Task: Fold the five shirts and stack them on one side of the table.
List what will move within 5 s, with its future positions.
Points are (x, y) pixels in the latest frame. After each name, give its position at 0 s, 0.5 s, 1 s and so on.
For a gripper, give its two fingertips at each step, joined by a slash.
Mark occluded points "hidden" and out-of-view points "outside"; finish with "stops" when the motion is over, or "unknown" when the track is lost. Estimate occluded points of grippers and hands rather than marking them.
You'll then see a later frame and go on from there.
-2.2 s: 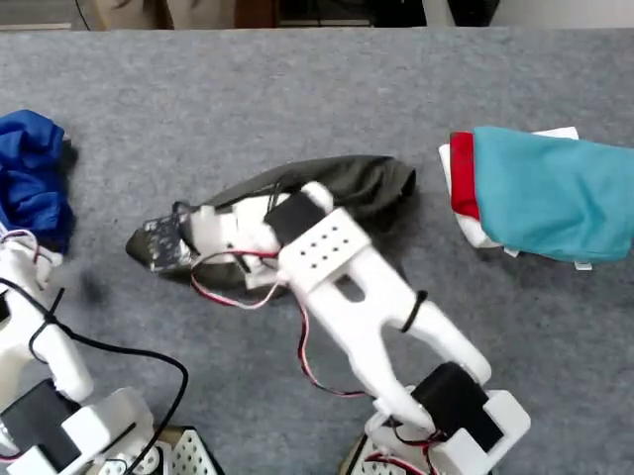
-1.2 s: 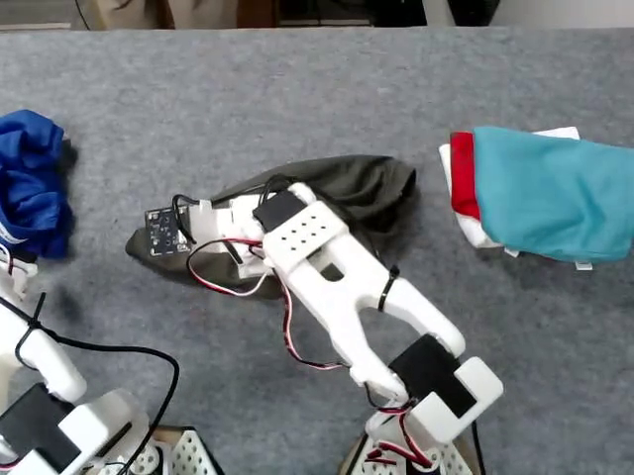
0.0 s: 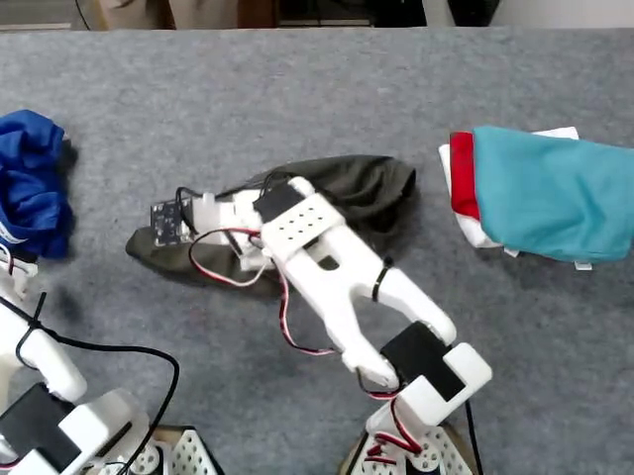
dark olive printed T-shirt: (287, 226) (287, 218) (302, 179) (303, 188) (303, 187) (305, 185) (274, 170) (284, 179) (323, 213) (309, 239) (290, 267)
left gripper: (38, 288)/(30, 291) (52, 279)/(42, 282) (141, 220)/(114, 218) (236, 226)/(193, 213) (250, 191)/(216, 178) (230, 173)/(220, 171) (127, 155)/(116, 156) (49, 186)/(36, 190) (35, 232)/(21, 235) (73, 236)/(58, 237) (126, 220)/(114, 222)
right gripper: (257, 234)/(255, 224) (256, 141)/(262, 131) (365, 15)/(376, 12) (388, 101)/(399, 99) (393, 105)/(404, 103) (393, 105)/(404, 103) (425, 45)/(439, 41) (506, 32)/(524, 28) (567, 41)/(592, 38) (498, 38)/(524, 36) (418, 121)/(436, 117)

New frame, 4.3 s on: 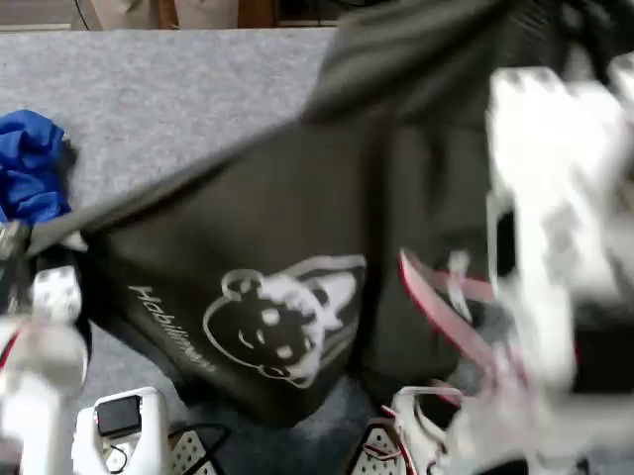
dark olive printed T-shirt: (317, 228) (298, 256) (278, 284) stops
left gripper: (52, 242)/(36, 242) (105, 226)/(92, 228) (158, 210)/(148, 213) (164, 226)/(133, 231) (170, 241)/(119, 249) (165, 254)/(120, 269) (173, 260)/(129, 281) (168, 271)/(129, 289) (155, 275)/(119, 292) (158, 275)/(123, 293) (168, 277)/(150, 286)
right gripper: (530, 5)/(560, 3) (450, 88)/(471, 85) (371, 170)/(382, 166) (369, 173)/(381, 169) stops

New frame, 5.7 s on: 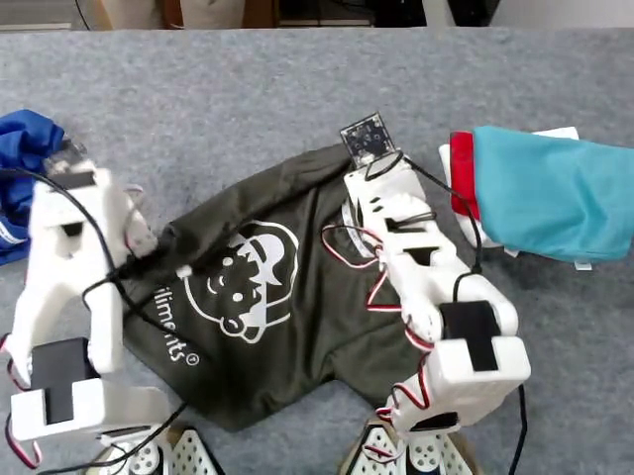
dark olive printed T-shirt: (278, 284) (263, 208) (396, 203) (367, 237) (367, 235) (312, 226) (258, 218) (264, 228) (271, 238) (277, 248) (275, 249)
left gripper: (158, 254)/(149, 260) (48, 141)/(36, 146) outside outside outside outside (45, 115)/(30, 121) (78, 172)/(64, 177) (111, 230)/(98, 234) (144, 287)/(132, 290) (142, 297)/(123, 301)
right gripper: (368, 174)/(379, 170) (443, 12)/(458, 12) outside outside outside outside (404, 0)/(421, 0) (400, 75)/(415, 73) (395, 149)/(408, 145) (390, 224)/(402, 218) (392, 297)/(413, 284)

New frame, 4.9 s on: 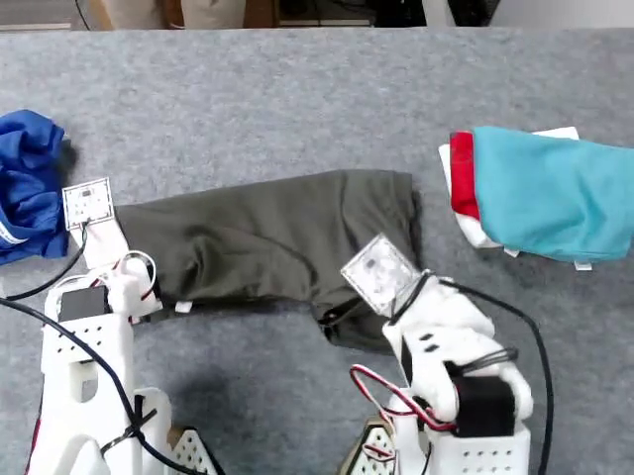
left gripper: (142, 297)/(129, 300) (142, 300)/(102, 305) (117, 262)/(64, 267) (144, 240)/(104, 249) (136, 240)/(102, 251) (141, 249)/(107, 256) (158, 278)/(122, 281) (141, 270)/(108, 274) (122, 266)/(87, 271) (126, 294)/(99, 302) (121, 295)/(107, 301)
right gripper: (392, 297)/(406, 289) (391, 297)/(442, 265) (408, 252)/(438, 231) (384, 218)/(421, 198) (394, 185)/(425, 169) (397, 184)/(426, 167) (384, 204)/(411, 187) (402, 193)/(429, 177) (403, 190)/(429, 173) (395, 272)/(416, 242) (381, 346)/(388, 307)

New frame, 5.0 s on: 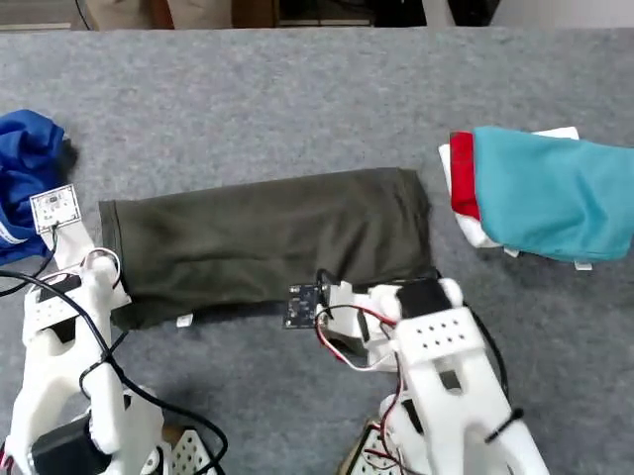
dark olive printed T-shirt: (273, 251) (273, 251) (272, 249) (263, 243) (260, 239) (257, 237) (254, 236) (253, 234) (256, 236) stops
right gripper: (381, 346)/(388, 307) (369, 340)/(375, 308) (365, 324)/(367, 312) (360, 246)/(360, 235) (350, 213)/(350, 202) (341, 196)/(342, 185) (338, 197)/(340, 186) (340, 208)/(345, 185) (363, 253)/(367, 217) (372, 265)/(378, 227) (365, 233)/(377, 198)

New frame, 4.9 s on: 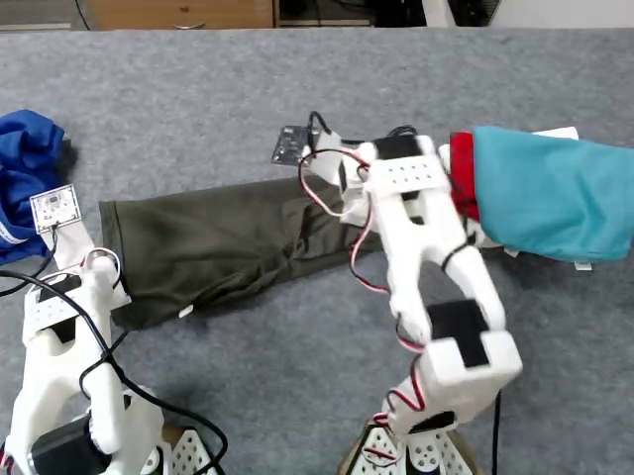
dark olive printed T-shirt: (258, 237) (260, 240) (262, 241) (262, 241) (262, 241) (262, 240) (262, 239) (264, 239) (289, 234) (324, 230) (340, 229)
left gripper: (121, 295)/(107, 301) (121, 295)/(107, 301) (119, 291)/(101, 298) (101, 261)/(64, 277) (98, 254)/(61, 272) (109, 256)/(71, 274) (119, 255)/(84, 268) (121, 248)/(100, 253) (186, 231)/(175, 231) (288, 217)/(277, 215) (367, 220)/(356, 218)
right gripper: (365, 226)/(376, 191) (367, 262)/(378, 226) (381, 237)/(393, 203) (313, 242)/(329, 210) (323, 202)/(343, 175) (352, 192)/(373, 168) (370, 196)/(391, 173) (371, 196)/(391, 173) (383, 159)/(412, 135) (448, 77)/(485, 55) (545, 37)/(584, 20)

